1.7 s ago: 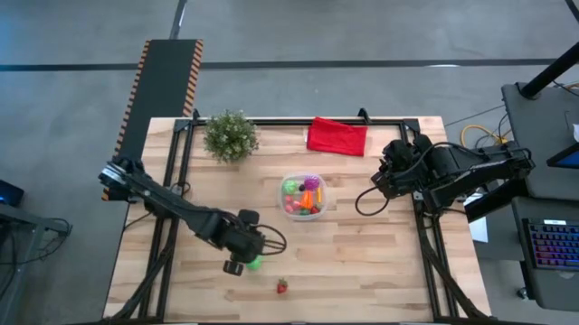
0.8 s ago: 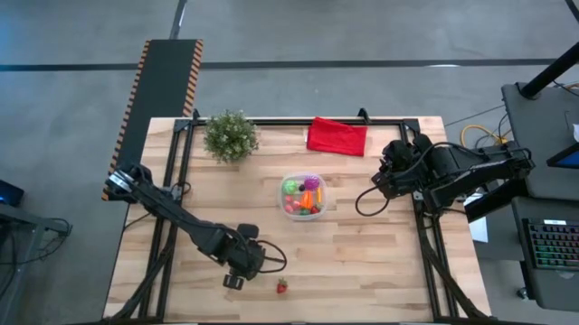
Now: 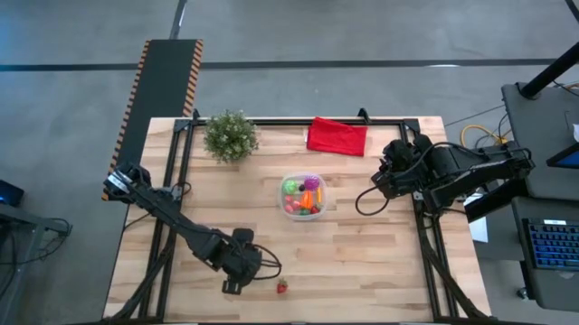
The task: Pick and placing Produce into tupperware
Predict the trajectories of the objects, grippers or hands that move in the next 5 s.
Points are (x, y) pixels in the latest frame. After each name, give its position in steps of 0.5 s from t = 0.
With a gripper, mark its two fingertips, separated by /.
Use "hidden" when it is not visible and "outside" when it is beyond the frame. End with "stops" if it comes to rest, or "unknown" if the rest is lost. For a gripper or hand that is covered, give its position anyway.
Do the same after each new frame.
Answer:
green toy vegetable: hidden hidden hidden hidden hidden hidden hidden (271, 278) (278, 281) (284, 283) hidden
robot's left gripper: (253, 261)/(250, 274) (253, 255)/(250, 273) (253, 259)/(250, 276) (258, 263)/(255, 280) (260, 262)/(257, 279) (251, 257)/(252, 274) (255, 266)/(267, 272) (246, 265)/(260, 269) (270, 284)/(284, 286) (273, 286)/(288, 284) (275, 288)/(289, 285)

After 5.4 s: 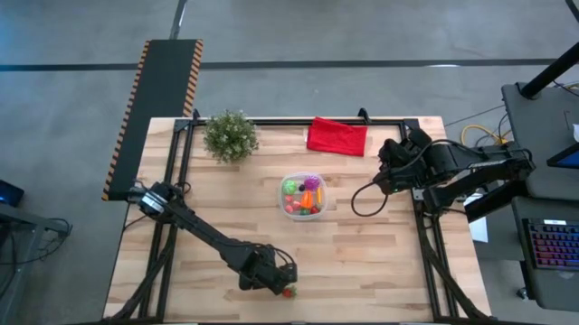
robot's left gripper: (275, 287)/(288, 285) (280, 279)/(292, 277) (288, 225)/(301, 224) (292, 197)/(303, 197) (296, 197)/(307, 198) (304, 195)/(315, 196) (303, 192)/(316, 194) (299, 220)/(313, 226) (291, 278)/(292, 299) (297, 287)/(296, 308) (299, 290)/(298, 311)

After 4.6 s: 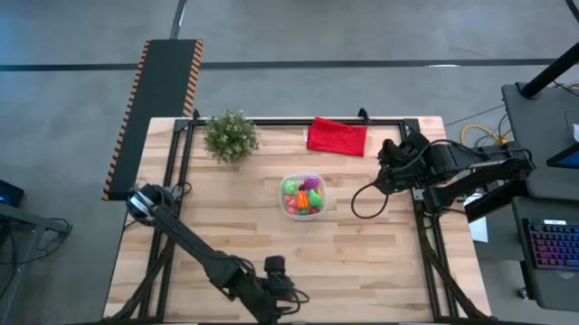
robot's left gripper: (294, 287)/(292, 309) (300, 289)/(299, 311) (295, 295)/(292, 316) (291, 289)/(289, 309) (286, 284)/(284, 303) (293, 283)/(292, 302) (292, 283)/(291, 301) (293, 285)/(292, 298) (292, 285)/(292, 295) (295, 251)/(296, 260) (296, 192)/(300, 199)

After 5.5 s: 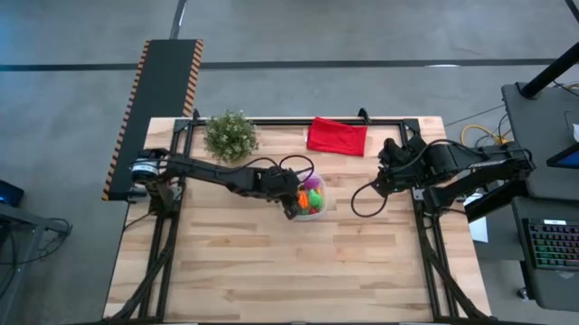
robot's left gripper: (295, 190)/(299, 197) (296, 186)/(305, 197) (288, 175)/(293, 186) (286, 206)/(275, 222) (240, 183)/(226, 200) (230, 175)/(224, 189) (230, 184)/(226, 196) (227, 182)/(222, 193) (232, 186)/(229, 198) stops
robot's right gripper: (380, 167)/(389, 158) (380, 167)/(389, 158) (377, 172)/(385, 164) (349, 205)/(347, 191) (373, 179)/(372, 168) (396, 175)/(396, 165) (398, 194)/(393, 183) (382, 199)/(378, 188) (372, 213)/(368, 202) stops

